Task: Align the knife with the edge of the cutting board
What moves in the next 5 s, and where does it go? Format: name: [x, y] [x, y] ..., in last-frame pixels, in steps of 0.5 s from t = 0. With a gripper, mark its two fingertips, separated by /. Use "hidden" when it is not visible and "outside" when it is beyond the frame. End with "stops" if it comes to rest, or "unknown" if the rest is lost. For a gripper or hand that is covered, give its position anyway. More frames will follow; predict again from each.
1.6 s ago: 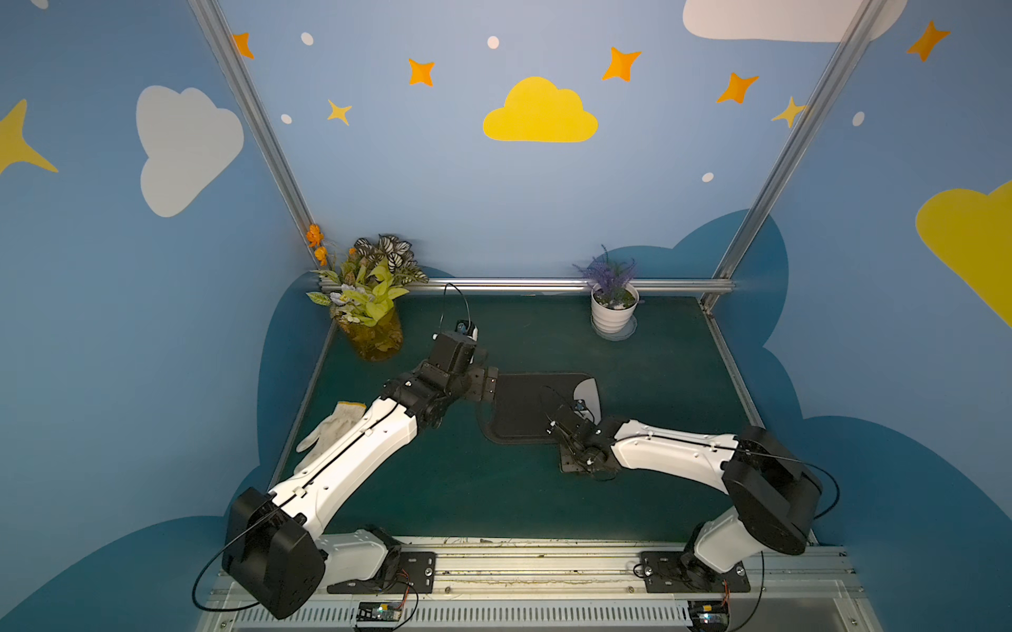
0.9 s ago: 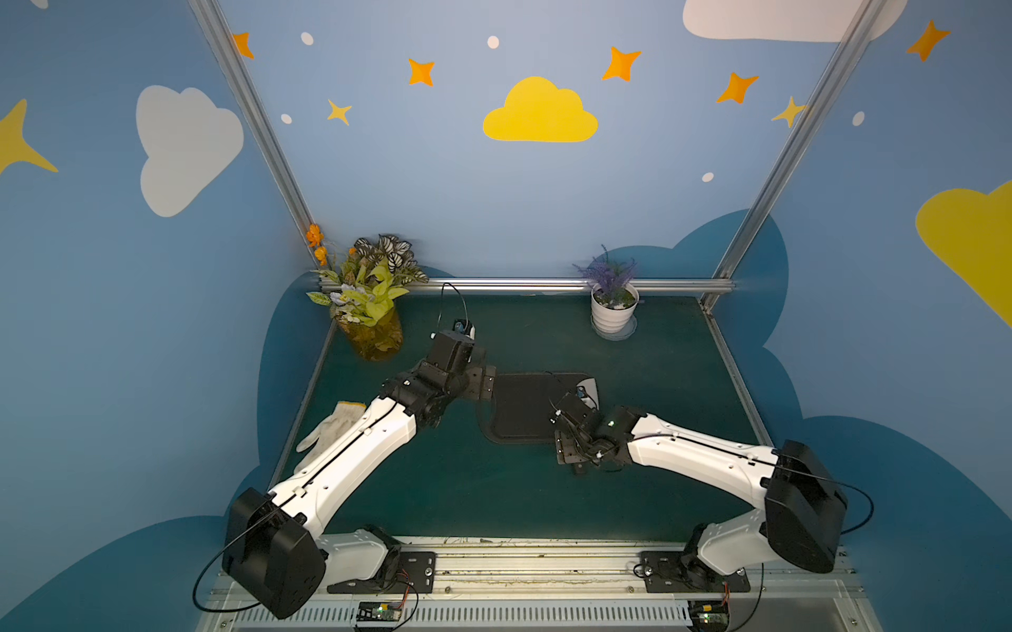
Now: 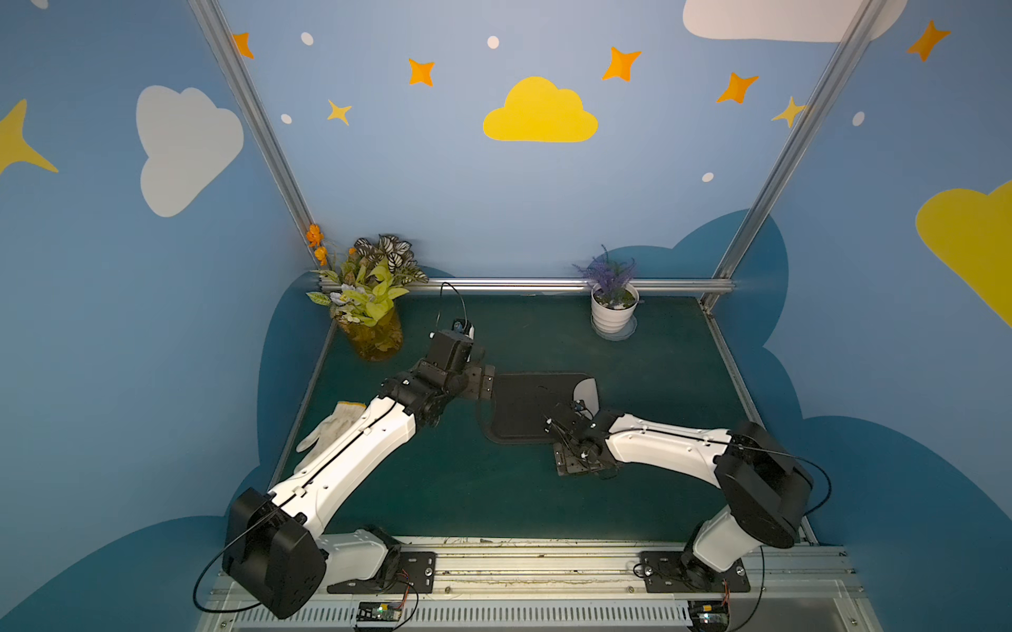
left gripper: [492, 371]/[489, 397] [492, 371]/[489, 397] [492, 371]/[489, 397] [492, 371]/[489, 397] [491, 369]/[487, 395] [470, 362]/[468, 389] [446, 357]/[446, 386] [430, 367]/[430, 393] [436, 381]/[435, 405] [443, 393]/[441, 414] [448, 399]/[446, 418]
right gripper: [563, 469]/[599, 465] [568, 471]/[602, 466] [572, 470]/[602, 463] [572, 469]/[600, 460] [571, 457]/[583, 435] [602, 422]/[609, 396] [639, 389]/[646, 363] [666, 382]/[677, 359] [666, 400]/[676, 379] [663, 409]/[670, 389] [655, 410]/[659, 391]

